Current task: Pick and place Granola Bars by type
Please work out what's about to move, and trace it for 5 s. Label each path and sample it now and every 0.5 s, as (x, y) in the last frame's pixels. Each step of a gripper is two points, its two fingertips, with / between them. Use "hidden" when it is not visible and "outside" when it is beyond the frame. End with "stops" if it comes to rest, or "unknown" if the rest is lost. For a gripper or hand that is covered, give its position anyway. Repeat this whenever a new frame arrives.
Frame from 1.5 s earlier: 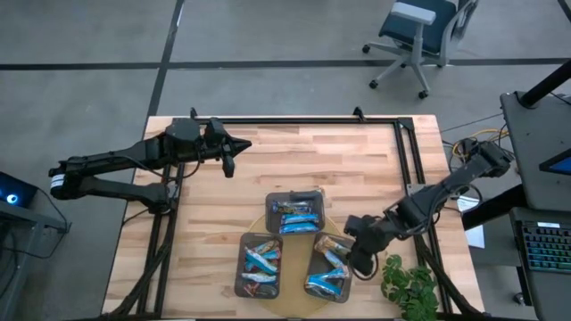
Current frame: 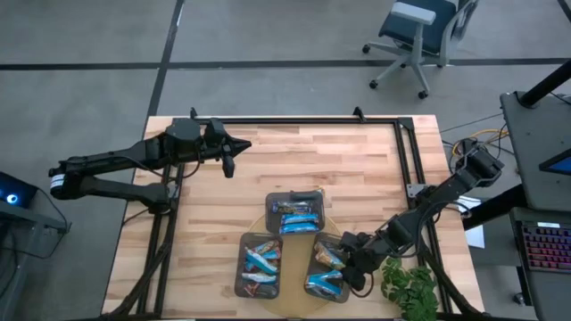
robot's right gripper: (342, 273)/(343, 271) (343, 273)/(345, 269) (342, 274)/(345, 267) (343, 272)/(345, 267) (349, 259)/(350, 259) (345, 238)/(345, 238) (348, 208)/(348, 208) (360, 181)/(360, 181) (360, 179)/(360, 179) (356, 168)/(356, 168) (346, 175)/(346, 175)

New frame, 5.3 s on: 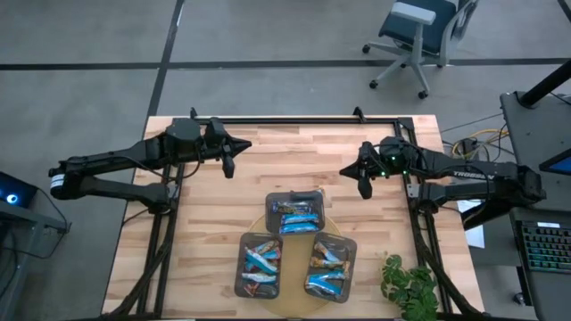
robot's left gripper: (251, 143)/(251, 143) (255, 155)/(255, 155) (266, 154)/(266, 154) (244, 158)/(244, 158) stops
robot's right gripper: (340, 173)/(340, 173) (339, 173)/(339, 173) (338, 172)/(338, 172) (338, 172)/(338, 172) (338, 172)/(338, 172) (339, 167)/(339, 167) (339, 168)/(339, 167) (339, 168)/(339, 168) (341, 173)/(341, 173) (342, 181)/(342, 181) (327, 186)/(330, 183)

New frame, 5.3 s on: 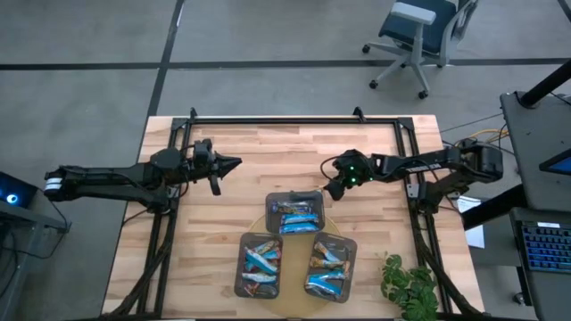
robot's right gripper: (324, 188)/(329, 183) (323, 190)/(329, 183) (325, 192)/(329, 184) (326, 193)/(329, 185) (327, 194)/(328, 184) (328, 195)/(326, 184) (324, 193)/(323, 180) (320, 200)/(317, 188) (319, 201)/(316, 189) (319, 199)/(318, 192) (319, 196)/(319, 195)

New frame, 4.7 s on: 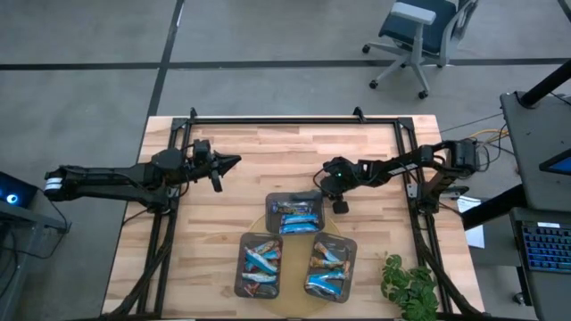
blue and silver granola bar: (307, 195) (308, 192) (310, 189) (316, 177) (325, 162) (338, 182) (349, 211) (355, 253) (339, 267) (335, 274) (335, 276)
robot's right gripper: (319, 197)/(318, 194) (319, 196)/(319, 195) (321, 190)/(321, 190) (325, 180)/(325, 179) (334, 167)/(334, 166) (348, 176)/(348, 175) (359, 205)/(359, 205) (367, 244)/(367, 244) (350, 259)/(349, 258) (344, 264)/(343, 264) (346, 264)/(345, 264)

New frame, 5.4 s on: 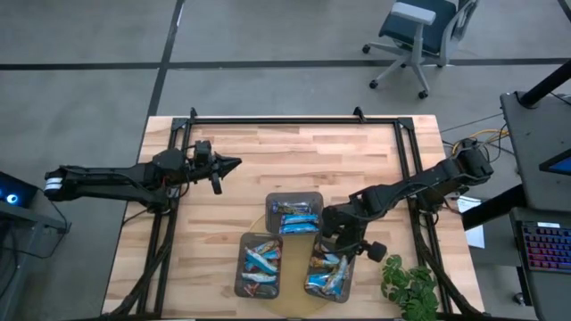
robot's right gripper: (347, 264)/(346, 264) (347, 263)/(346, 262) (346, 263)/(346, 263) (347, 263)/(343, 261) (344, 259)/(338, 254) (337, 252)/(333, 248) (327, 226)/(327, 226) (319, 179)/(319, 179) (337, 169)/(337, 169) (344, 180)/(344, 180) (354, 180)/(354, 180)

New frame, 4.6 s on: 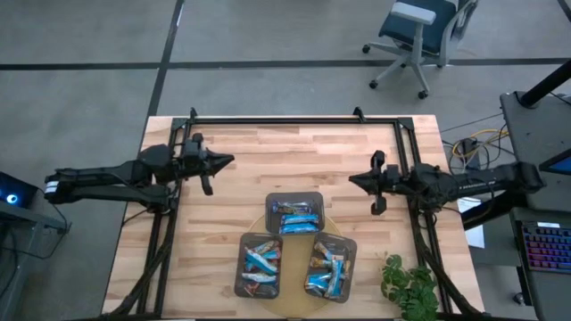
robot's left gripper: (234, 157)/(234, 157) (230, 158)/(230, 158) (220, 160)/(220, 160) (225, 169)/(225, 169) (229, 175)/(229, 175) (231, 180)/(231, 180) (231, 187)/(231, 187) stops
robot's right gripper: (347, 178)/(347, 178) (356, 180)/(356, 180) (361, 182)/(361, 182) (365, 180)/(365, 180) (362, 182)/(362, 182) (362, 183)/(362, 183) (359, 186)/(359, 186) stops

